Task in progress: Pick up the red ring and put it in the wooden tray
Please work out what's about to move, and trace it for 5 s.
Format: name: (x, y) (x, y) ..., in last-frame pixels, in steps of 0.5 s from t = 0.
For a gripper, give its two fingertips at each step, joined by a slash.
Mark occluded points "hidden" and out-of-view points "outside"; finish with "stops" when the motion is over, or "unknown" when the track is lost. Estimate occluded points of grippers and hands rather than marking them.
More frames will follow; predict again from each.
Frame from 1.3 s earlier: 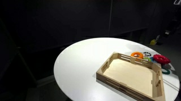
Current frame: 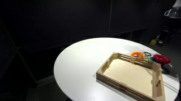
red ring: (161, 59) (161, 59) (161, 59) (161, 59) (161, 59) (159, 56) (156, 52) (153, 47) (149, 46) (145, 48) (142, 52)
gripper: (167, 44)/(160, 47) (165, 50)/(155, 53) (165, 51)/(155, 54) (164, 55)/(155, 58) (163, 58)/(154, 61) (158, 60)/(155, 61) (155, 57)/(152, 58) (151, 49)/(148, 50) (147, 47)/(145, 48) (142, 50)/(141, 51) (139, 55)/(138, 56)

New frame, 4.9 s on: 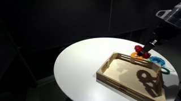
red ring: (142, 52) (142, 54) (146, 56) (149, 54) (150, 53) (149, 54) (144, 57) (140, 60) (136, 64) (135, 69) (133, 71)
gripper: (140, 54)/(138, 56) (139, 55)/(137, 57) (144, 59)/(143, 61) (149, 56)/(148, 57) (149, 55)/(148, 57) (148, 56)/(147, 58) (145, 58)/(144, 60) (138, 61)/(137, 63) (135, 66)/(134, 69) (134, 71)/(133, 74) (134, 65)/(131, 71)

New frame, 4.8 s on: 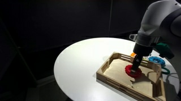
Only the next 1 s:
gripper: (134, 68)/(132, 74) (138, 60)/(135, 66) (150, 49)/(146, 54)

